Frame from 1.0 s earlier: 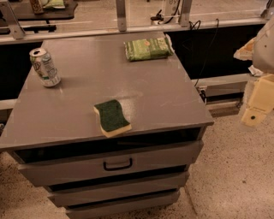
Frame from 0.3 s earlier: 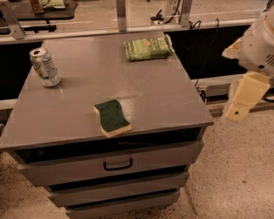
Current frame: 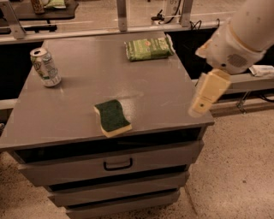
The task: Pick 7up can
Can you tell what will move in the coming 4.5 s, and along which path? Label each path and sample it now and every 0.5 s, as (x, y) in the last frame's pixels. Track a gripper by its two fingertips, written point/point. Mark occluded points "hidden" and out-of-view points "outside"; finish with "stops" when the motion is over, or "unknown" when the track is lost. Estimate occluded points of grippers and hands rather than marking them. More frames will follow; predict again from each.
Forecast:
robot gripper: (194, 114)/(197, 53) (155, 102)/(164, 47) (135, 95)/(147, 44) (132, 95)/(145, 43) (114, 95)/(132, 44) (87, 90)/(106, 44) (65, 87)/(83, 45) (48, 86)/(66, 49) (31, 85)/(47, 54) (27, 80)/(39, 59)

